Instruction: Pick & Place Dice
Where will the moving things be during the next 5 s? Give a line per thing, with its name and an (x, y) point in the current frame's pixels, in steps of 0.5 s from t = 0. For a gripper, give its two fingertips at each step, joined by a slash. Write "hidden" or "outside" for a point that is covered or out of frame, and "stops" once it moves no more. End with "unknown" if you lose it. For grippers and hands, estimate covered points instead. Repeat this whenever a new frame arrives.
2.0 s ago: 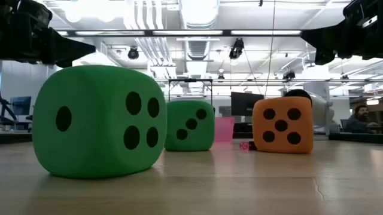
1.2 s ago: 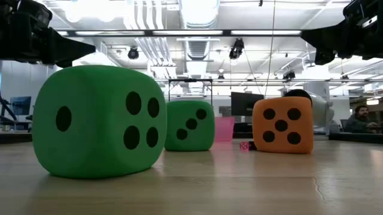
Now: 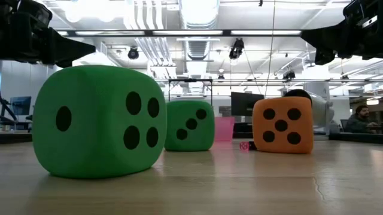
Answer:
robot's right gripper: (301, 36)/(301, 36) (302, 27)/(302, 27) (307, 6)/(307, 6) outside (295, 5)/(295, 5) (278, 26)/(278, 26) (285, 12)/(285, 12) (296, 5)/(296, 5) (299, 29)/(299, 29) (298, 38)/(298, 38) (293, 40)/(293, 40)

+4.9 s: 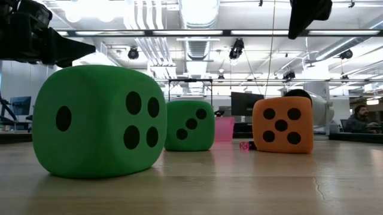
robot's right gripper: (293, 39)/(293, 39) (293, 43)/(293, 44) (287, 49)/(289, 57) (289, 72)/(288, 79) (279, 79)/(281, 86) (283, 92)/(283, 96) (282, 94)/(282, 98) (283, 99)/(283, 103) (284, 105)/(285, 113) (285, 118)/(282, 123) (283, 120)/(282, 125)

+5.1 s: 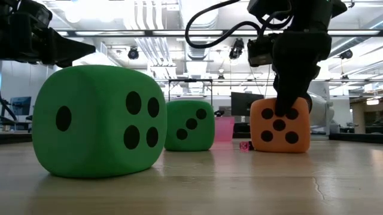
large orange foam die: (280, 125) (280, 125) (281, 125) (280, 125) (272, 98) (252, 78) (228, 60) (215, 75) (199, 79) (196, 82) (194, 86)
robot's left gripper: (95, 49)/(95, 49) (95, 49)/(95, 49) (95, 49)/(95, 49) (95, 49)/(95, 49) (95, 49)/(95, 49) (95, 49)/(95, 49) (95, 49)/(95, 49) (95, 49)/(95, 49) (96, 50)/(96, 49) (98, 61)/(98, 61) (100, 68)/(100, 68)
robot's right gripper: (283, 119)/(281, 125) (282, 120)/(280, 125) (284, 120)/(279, 124) (283, 120)/(277, 124) (275, 93)/(270, 99) (237, 57)/(239, 61) (228, 57)/(229, 61) (213, 71)/(216, 74) (199, 74)/(200, 77) (192, 81)/(193, 85) (193, 84)/(192, 87)

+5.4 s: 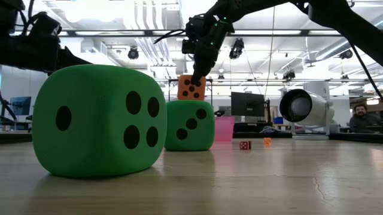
large orange foam die: (191, 88) (198, 98) (205, 107) (212, 116) (212, 116) (212, 116) (212, 116) (212, 116) (212, 116) (212, 114) (215, 113)
robot's right gripper: (193, 84)/(192, 87) (196, 88)/(194, 91) (208, 105)/(207, 107) (213, 115)/(211, 116) (212, 114)/(210, 115) (212, 114)/(210, 115) (211, 114)/(209, 115) (212, 113)/(210, 115) (213, 114)/(210, 115) (212, 113)/(210, 112) (214, 110)/(211, 110)

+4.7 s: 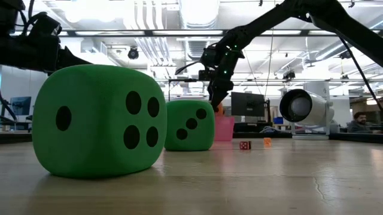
robot's left gripper: (100, 68)/(100, 68) (100, 68)/(100, 68) (100, 68)/(100, 68) (100, 68)/(100, 68) (102, 46)/(102, 46) (120, 52)/(121, 52) (149, 73)/(149, 73) (184, 81)/(184, 81) (199, 91)/(199, 91) (209, 96)/(209, 96) (210, 99)/(210, 99)
robot's right gripper: (211, 110)/(208, 109) (219, 110)/(215, 112) (218, 110)/(214, 111) (218, 110)/(214, 111) (217, 110)/(213, 111) (214, 109)/(211, 110) stops

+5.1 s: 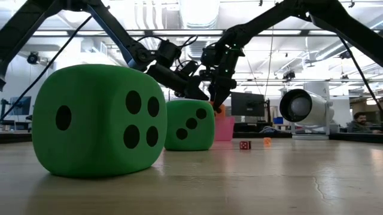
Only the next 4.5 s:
large orange foam die: (213, 113) (213, 113) (213, 113) (214, 113) (215, 114) (215, 115) (215, 115) (216, 115) (215, 110) (214, 101)
pink plastic bin: (217, 129) (217, 129) (217, 129) (217, 129) (217, 129) (217, 129) (217, 129) (218, 128) (221, 128) (226, 128)
robot's left gripper: (210, 99)/(210, 99) (210, 99)/(210, 99) (209, 101)/(209, 101) (215, 99)/(215, 99) (214, 102)/(214, 102) (212, 106)/(212, 106) (211, 107)/(211, 107) (211, 108)/(211, 108) (209, 111)/(209, 111) (206, 115)/(206, 115)
robot's right gripper: (213, 109)/(209, 110) (212, 109)/(208, 110) (212, 109)/(208, 110) (213, 109)/(209, 110) (213, 110)/(209, 110) (213, 110)/(209, 110) (213, 110)/(209, 111) (213, 110)/(209, 111) (213, 110)/(209, 111) (209, 94)/(206, 96)

